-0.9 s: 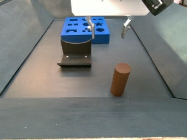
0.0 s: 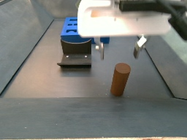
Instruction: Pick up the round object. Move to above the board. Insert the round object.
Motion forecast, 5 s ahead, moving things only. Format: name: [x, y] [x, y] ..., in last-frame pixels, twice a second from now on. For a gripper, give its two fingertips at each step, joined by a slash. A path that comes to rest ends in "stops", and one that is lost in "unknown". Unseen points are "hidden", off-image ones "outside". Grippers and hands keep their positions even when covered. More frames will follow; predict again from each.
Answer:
brown cylinder: [120, 79] [120, 79] [120, 79] [120, 79] [122, 78] [124, 76] [126, 63] [129, 46] [131, 30] [119, 16] [112, 7]
gripper: [104, 61]/[133, 60] [104, 73]/[134, 72] [106, 77]/[135, 76] [114, 77]/[127, 77] [117, 76]/[129, 75] [118, 74]/[131, 73] [119, 59]/[132, 58] [122, 42]/[137, 41] [122, 25]/[137, 25] [112, 13]/[124, 12] [106, 3]/[116, 3]

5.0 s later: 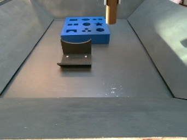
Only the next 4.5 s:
brown cylinder: [112, 7] [108, 1] [104, 1] [99, 4] [94, 7] [86, 9] [84, 10] [84, 13] [87, 16] [88, 18]
gripper: [106, 3]/[116, 3] outside outside [95, 1]/[102, 1] [89, 7]/[96, 6] [82, 6]/[89, 6] [79, 7]/[86, 7] [81, 10]/[88, 10] [83, 11]/[90, 11] [85, 19]/[92, 20]

